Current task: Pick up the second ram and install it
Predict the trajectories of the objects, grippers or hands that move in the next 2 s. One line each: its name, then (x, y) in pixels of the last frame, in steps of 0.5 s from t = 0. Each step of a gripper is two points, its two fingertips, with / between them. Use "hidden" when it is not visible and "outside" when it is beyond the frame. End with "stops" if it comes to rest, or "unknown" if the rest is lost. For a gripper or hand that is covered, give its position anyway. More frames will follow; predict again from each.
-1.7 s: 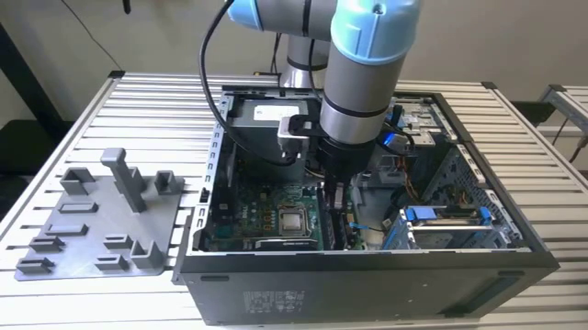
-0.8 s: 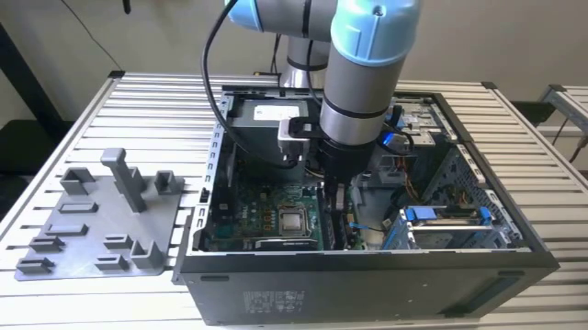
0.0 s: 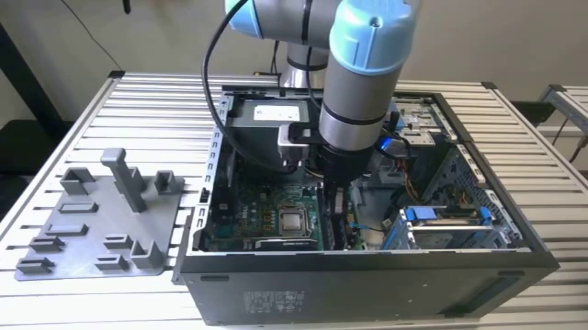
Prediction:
gripper: (329, 213)/(329, 213) (329, 214)/(329, 214) (331, 207)/(331, 207) (333, 198)/(333, 199) (334, 194)/(334, 194)

